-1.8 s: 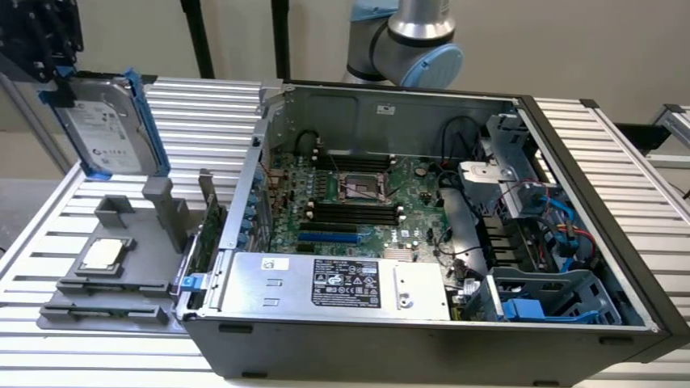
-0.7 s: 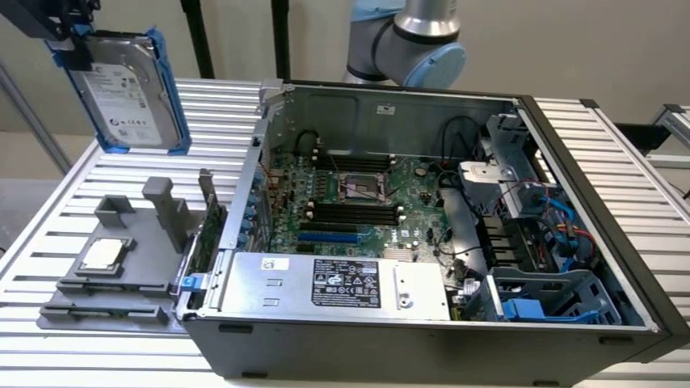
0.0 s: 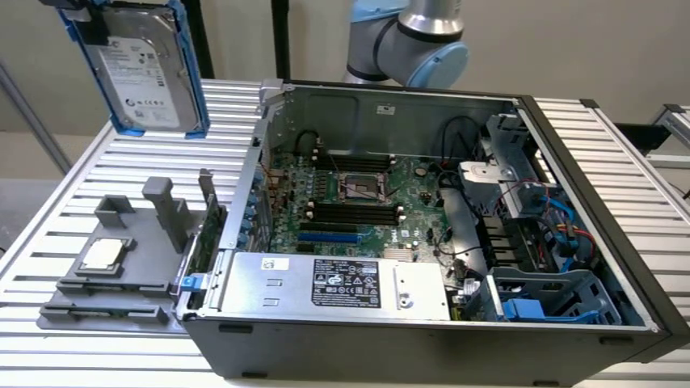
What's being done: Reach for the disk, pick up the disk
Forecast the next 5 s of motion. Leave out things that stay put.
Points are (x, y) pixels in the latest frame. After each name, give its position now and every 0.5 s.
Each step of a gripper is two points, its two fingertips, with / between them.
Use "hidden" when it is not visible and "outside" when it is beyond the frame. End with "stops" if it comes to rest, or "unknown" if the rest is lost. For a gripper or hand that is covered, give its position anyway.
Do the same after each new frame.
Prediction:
hard disk in blue caddy: (147, 70) (158, 59) (172, 51) (190, 49) (207, 47) (227, 48) (247, 50) (272, 51) (295, 53) (318, 55) (340, 59)
black robot gripper: (95, 43)/(101, 38) (106, 26)/(112, 21) (121, 14)/(126, 10) (140, 12)/(145, 8) (159, 10)/(164, 6) (181, 12)/(185, 8) (205, 17)/(208, 11) (230, 19)/(233, 13) (256, 21)/(257, 15) (281, 23)/(282, 17) (306, 27)/(307, 22)

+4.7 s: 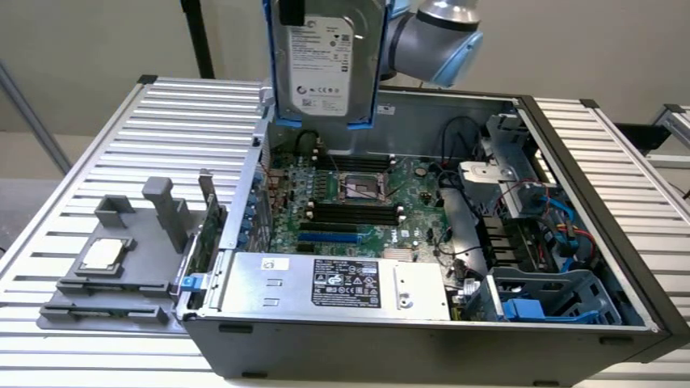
hard disk in blue caddy: (327, 56) (350, 62) (372, 67) (395, 73) (418, 79) (445, 82) (472, 85) (500, 93) (522, 98) (545, 106) (566, 118)
black robot gripper: (291, 24)/(292, 18) (316, 30)/(316, 24) (340, 36)/(340, 29) (365, 41)/(364, 34) (389, 47)/(388, 40) (417, 53)/(415, 45) (445, 58)/(442, 51) (478, 64)/(475, 57) (503, 69)/(499, 61) (528, 77)/(523, 70) (551, 89)/(545, 82)

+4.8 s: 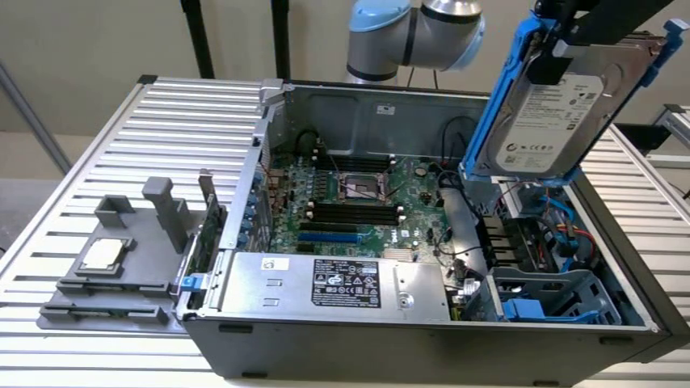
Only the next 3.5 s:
hard disk in blue caddy: (558, 111) (576, 129) (594, 147) (611, 165) (627, 181) (647, 198) stops
black robot gripper: (542, 82)/(537, 74) (564, 101)/(558, 92) (585, 119)/(579, 110) (607, 138)/(601, 128) (624, 156)/(617, 146) (647, 176)/(639, 165) stops

